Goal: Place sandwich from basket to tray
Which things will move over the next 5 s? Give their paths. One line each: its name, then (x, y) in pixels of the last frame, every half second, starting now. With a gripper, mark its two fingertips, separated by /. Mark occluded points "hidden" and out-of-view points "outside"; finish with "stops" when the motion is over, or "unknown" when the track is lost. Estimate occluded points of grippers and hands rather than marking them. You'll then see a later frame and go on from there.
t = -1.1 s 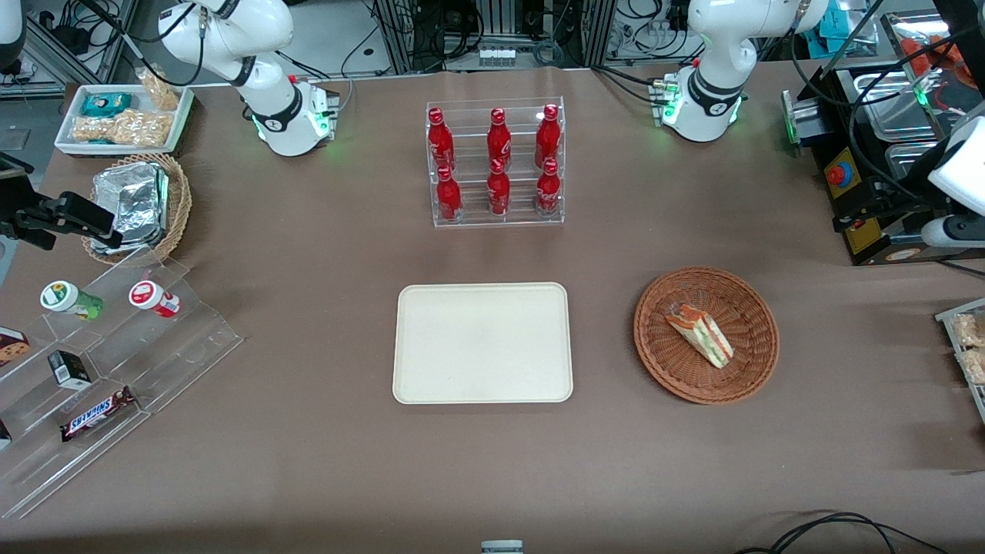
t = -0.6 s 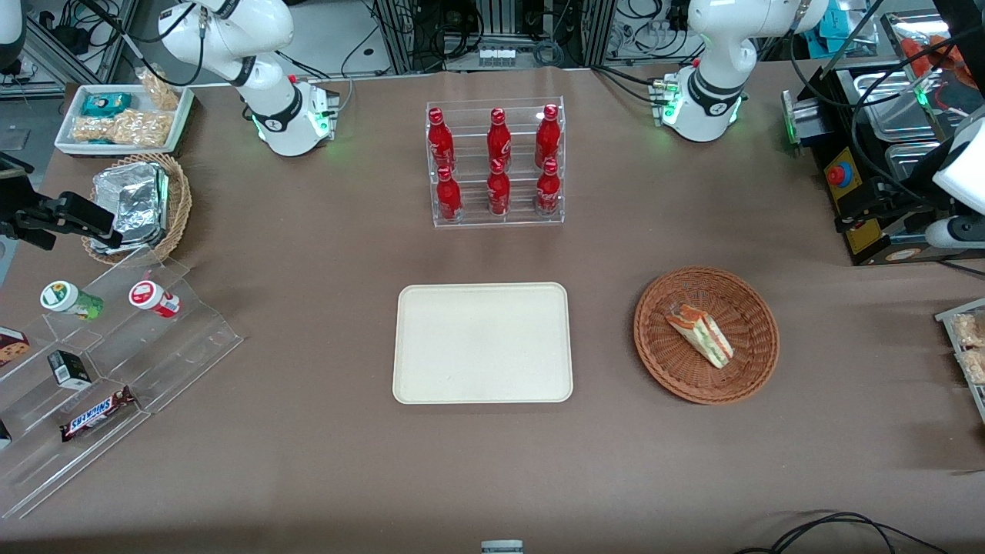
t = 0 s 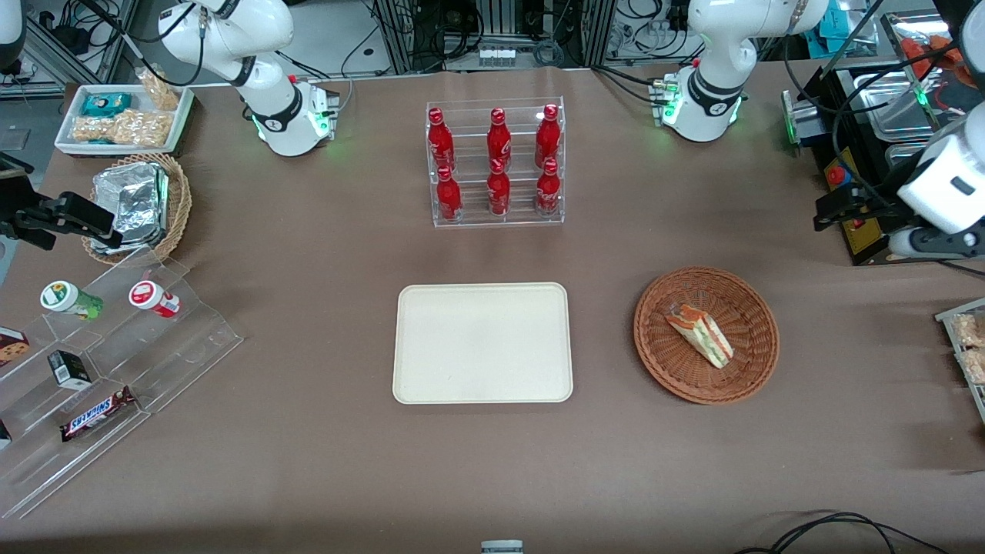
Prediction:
wrapped triangular sandwich: (700, 336) (700, 336) (700, 336) (700, 336) (701, 330) (661, 330) (576, 345) (502, 351) (494, 351) stops
gripper: (817, 226)/(879, 227) (761, 275)/(815, 275) (710, 317)/(751, 298) (693, 342)/(716, 308) (694, 337)/(706, 318) (691, 322)/(698, 315) (586, 336)/(593, 335) (493, 336)/(500, 335) (484, 339)/(490, 339) (470, 336)/(506, 331) (536, 302)/(587, 286)

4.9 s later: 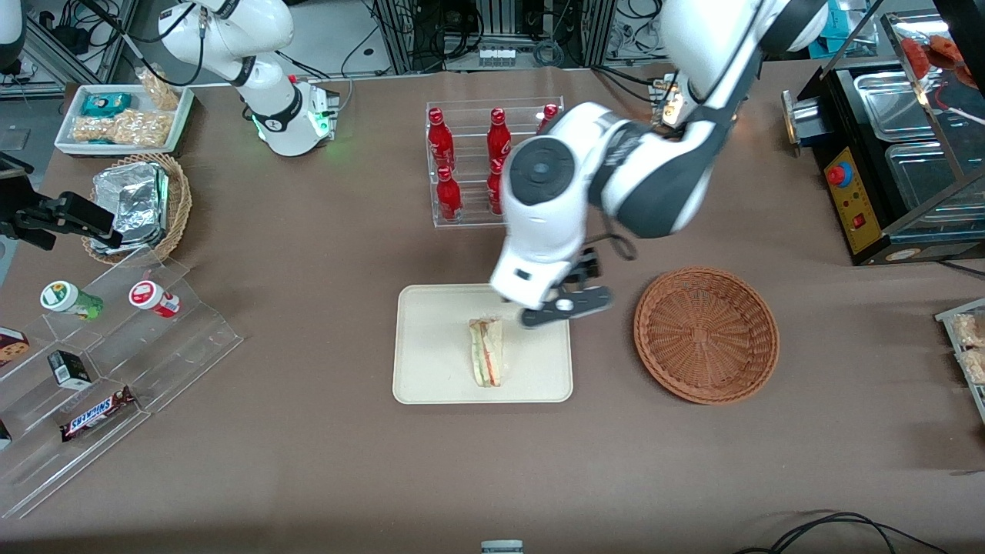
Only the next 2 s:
gripper: (525, 301)/(575, 287) (638, 312)/(688, 291) (721, 273)/(777, 257) (781, 242)/(839, 235) (839, 235)/(902, 232)

